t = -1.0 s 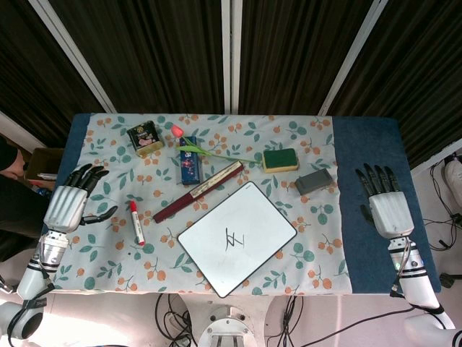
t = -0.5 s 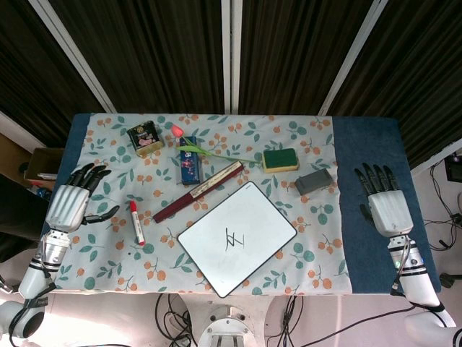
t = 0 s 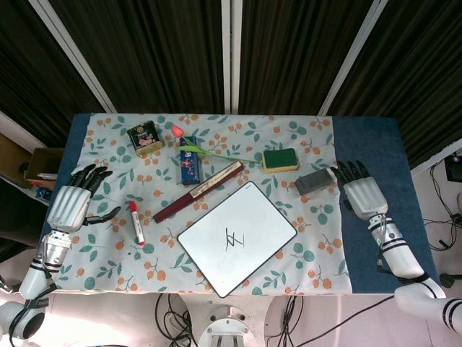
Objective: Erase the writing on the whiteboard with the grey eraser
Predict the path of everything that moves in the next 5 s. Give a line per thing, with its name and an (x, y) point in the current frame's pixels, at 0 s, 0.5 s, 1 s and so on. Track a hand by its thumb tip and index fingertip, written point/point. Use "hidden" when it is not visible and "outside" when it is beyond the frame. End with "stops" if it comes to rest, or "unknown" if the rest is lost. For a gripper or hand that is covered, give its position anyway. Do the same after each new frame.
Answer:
grey eraser: (314, 181) (314, 181) (314, 181) (314, 182) (308, 183) (284, 204) (256, 243) (235, 246) (221, 232) (224, 230) (236, 241)
left robot hand: (120, 207)/(112, 172) (120, 210)/(112, 174) (116, 209)/(108, 173) (115, 209)/(106, 173) (115, 208)/(106, 173) (111, 207)/(102, 173) (105, 206)/(95, 172) (101, 205)/(91, 171) (97, 205)/(87, 170) (99, 206)/(90, 171) (105, 208)/(97, 173)
right robot hand: (345, 201)/(331, 168) (326, 190)/(313, 158) (318, 189)/(307, 163) (317, 189)/(308, 171) (311, 191)/(302, 174) (290, 211)/(278, 194) (261, 247)/(246, 235) (240, 250)/(223, 240) (226, 237)/(210, 225) (229, 235)/(213, 224) (240, 245)/(224, 233)

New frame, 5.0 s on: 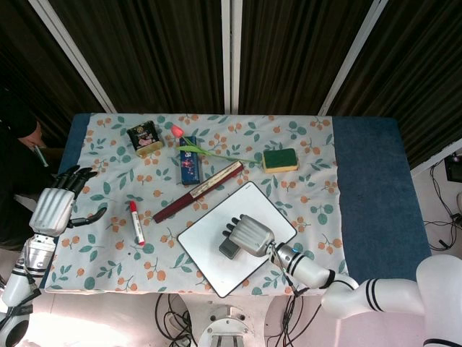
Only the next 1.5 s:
grey eraser: (236, 241) (265, 253) (301, 204) (322, 193)
right robot hand: (240, 245)/(224, 233) (269, 257)/(253, 244) (307, 210)/(294, 193) (325, 201)/(316, 183)

